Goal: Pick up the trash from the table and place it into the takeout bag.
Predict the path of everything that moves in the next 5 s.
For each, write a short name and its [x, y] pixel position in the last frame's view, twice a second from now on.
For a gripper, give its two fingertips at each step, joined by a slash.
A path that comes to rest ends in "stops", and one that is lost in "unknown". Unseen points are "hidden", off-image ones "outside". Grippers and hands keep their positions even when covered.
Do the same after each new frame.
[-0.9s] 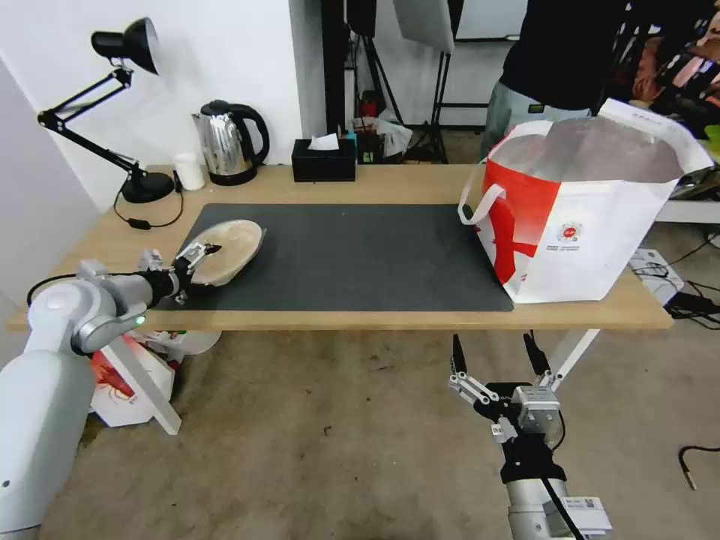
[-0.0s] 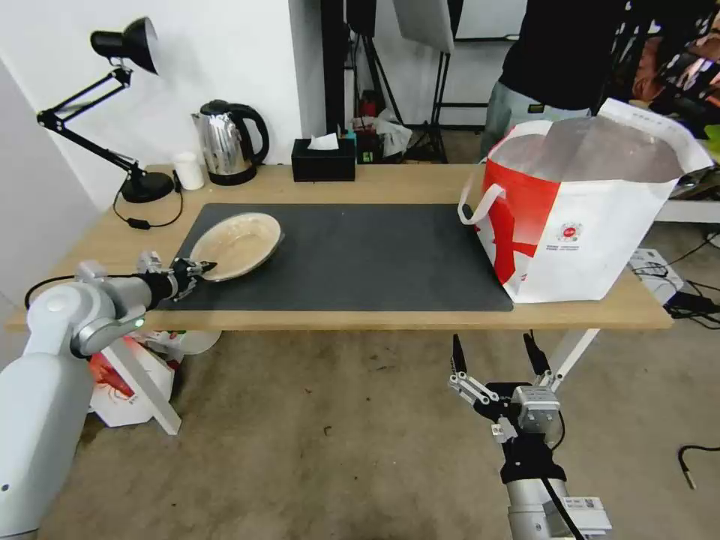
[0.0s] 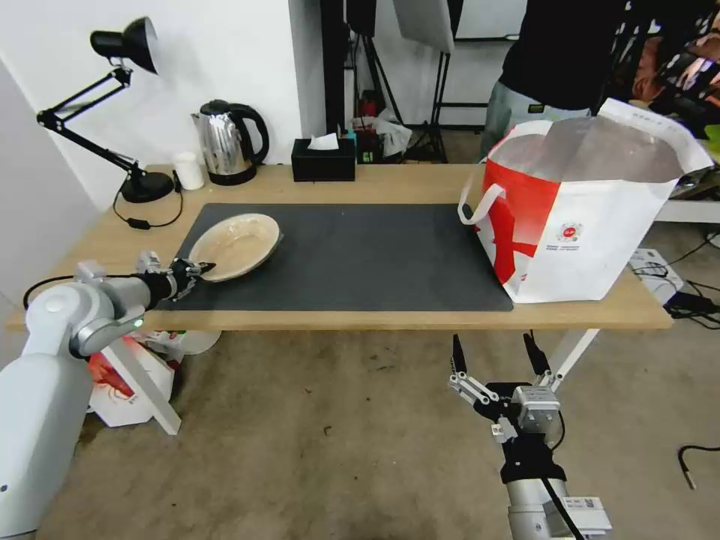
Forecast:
beige paper bowl: [234, 246] [229, 242] [220, 158] [218, 65] [326, 33] [412, 55] [471, 62] [529, 70] [544, 93] [550, 119] [538, 140]
robot's left gripper: [214, 270]/[215, 267] [209, 266]/[210, 265] [197, 205]/[197, 204] [185, 96]/[185, 96] [280, 65]/[280, 64] [365, 76]/[365, 75] [441, 84]/[442, 84] [479, 83]/[479, 82] [514, 83]/[515, 83] [508, 117]/[508, 117] [500, 134]/[501, 134]

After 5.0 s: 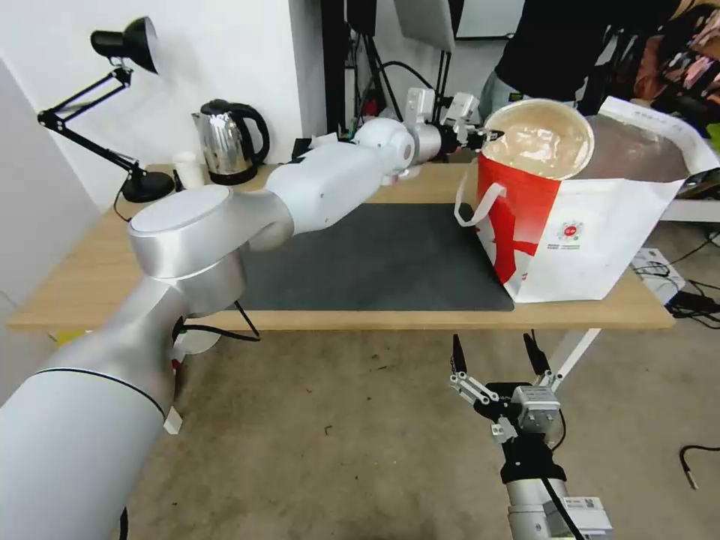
beige paper bowl: [538, 139] [540, 144] [532, 164] [529, 178] stops
robot's left gripper: [499, 133]/[500, 133] [502, 139]/[503, 139] [494, 133]/[512, 137] [486, 117]/[528, 124] outside outside/[207, 8] [98, 90]/[165, 104] [90, 196]/[161, 201] [134, 276]/[195, 274] [165, 328]/[220, 323] [176, 346]/[231, 342]

